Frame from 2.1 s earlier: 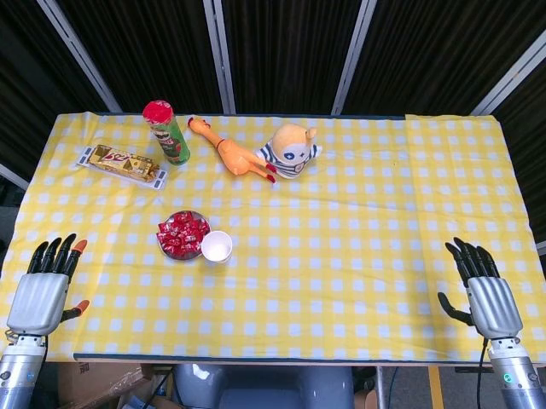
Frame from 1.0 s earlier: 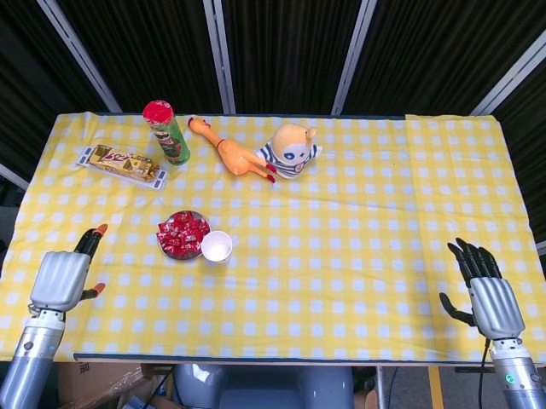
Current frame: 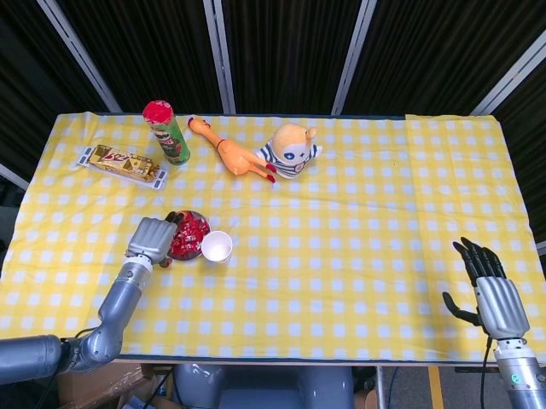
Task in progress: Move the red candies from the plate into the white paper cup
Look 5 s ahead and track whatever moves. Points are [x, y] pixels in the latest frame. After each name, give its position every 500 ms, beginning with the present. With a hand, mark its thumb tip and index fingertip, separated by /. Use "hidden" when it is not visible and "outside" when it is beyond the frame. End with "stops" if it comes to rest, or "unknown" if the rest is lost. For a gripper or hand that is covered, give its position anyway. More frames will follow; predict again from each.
red wrapped candy: [183, 236] [183, 236] hidden hidden hidden hidden hidden [204, 224] [214, 236] [219, 240] hidden
left robot hand: [169, 262]/[182, 216] [175, 262]/[187, 224] [178, 258]/[186, 230] [180, 252]/[185, 234] [180, 246]/[184, 234] [177, 236]/[182, 225] [186, 225]/[194, 215] [201, 227]/[210, 218] [211, 239]/[218, 231] [216, 243]/[223, 236] [217, 244]/[224, 237]
right robot hand: [445, 293]/[454, 243] [454, 295]/[465, 244] [457, 295]/[470, 244] stops

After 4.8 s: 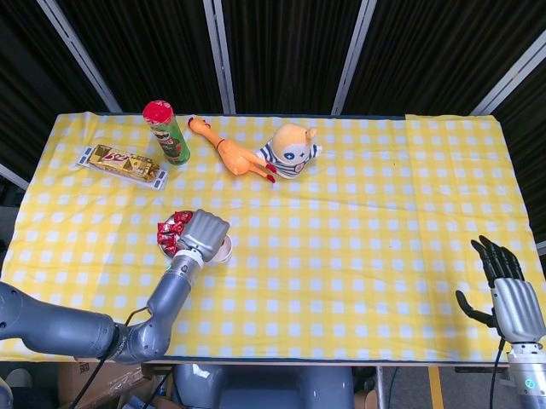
left robot hand: [216, 244]/[223, 237] [219, 245]/[226, 238] [220, 246]/[227, 239] [219, 248]/[230, 240] [217, 251]/[234, 235] [212, 253]/[229, 222] [193, 252]/[211, 205] [175, 261]/[190, 218] [176, 261]/[187, 226] [179, 255]/[186, 230] [183, 249]/[189, 234]

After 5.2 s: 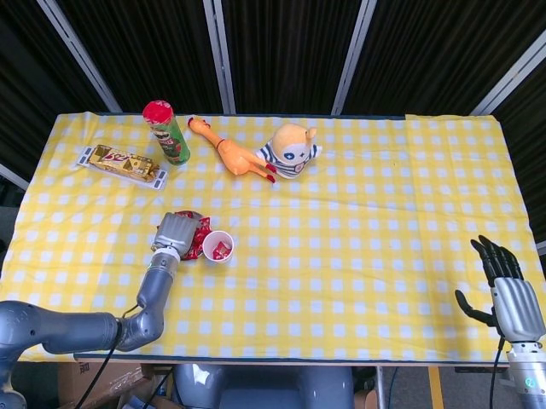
red wrapped candy: hidden hidden hidden [212, 231] [221, 241] [221, 246] stops
left robot hand: [184, 246]/[190, 236] [179, 241]/[185, 230] [177, 227]/[185, 216] [207, 235]/[217, 224] [215, 246]/[227, 233] [213, 252]/[232, 226] [209, 253]/[226, 214] [186, 255]/[202, 214] [182, 257]/[196, 220] [185, 259]/[197, 229] [182, 260]/[192, 231]

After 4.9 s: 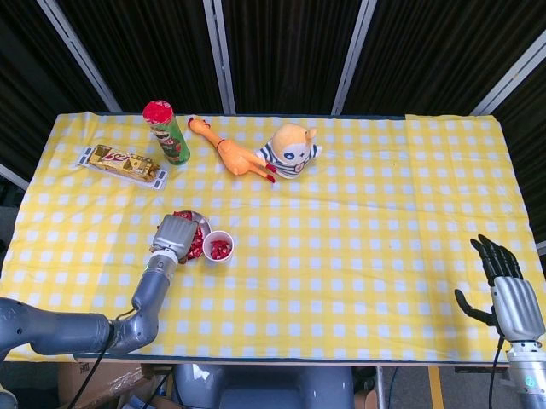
left robot hand: [183, 261]/[193, 233] [180, 256]/[191, 226] [179, 260]/[189, 231] [178, 256]/[185, 239] [177, 248]/[182, 237] [175, 239]/[182, 228] [176, 229]/[185, 218] [198, 233]/[208, 222] [213, 246]/[224, 237] [209, 256]/[229, 225] [201, 255]/[219, 214]

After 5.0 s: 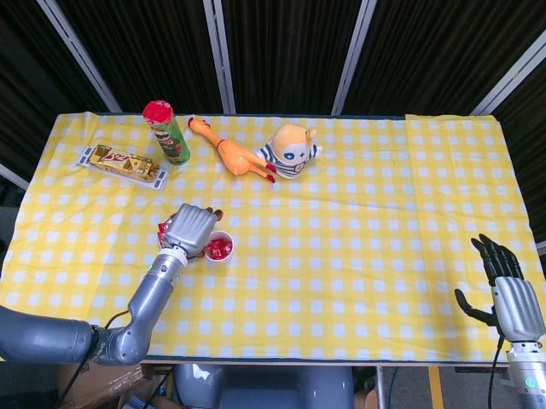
left robot hand: [201, 255]/[219, 214] [171, 253]/[185, 214] [154, 255]/[165, 217] [160, 257]/[171, 222] [153, 253]/[163, 216] [158, 252]/[169, 216] [164, 255]/[175, 222] [169, 257]/[180, 222] [167, 255]/[178, 216] [169, 254]/[180, 214] [173, 254]/[181, 224]

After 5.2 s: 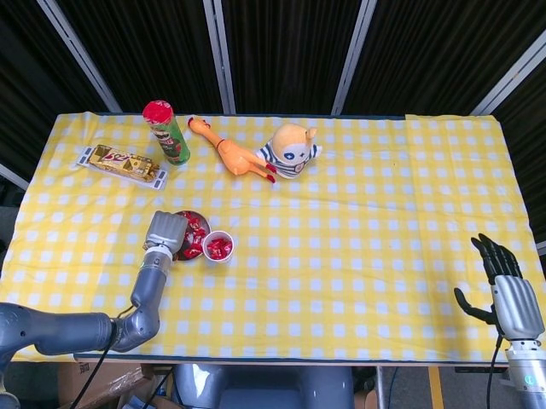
left robot hand: [174, 254]/[181, 228] [175, 249]/[180, 234] [175, 243]/[181, 232] [177, 235]/[185, 224] [190, 235]/[200, 221] [212, 247]/[226, 228] [206, 251]/[222, 212] [189, 247]/[203, 206] [171, 258]/[183, 220] [177, 263]/[188, 233] [176, 255]/[184, 236]

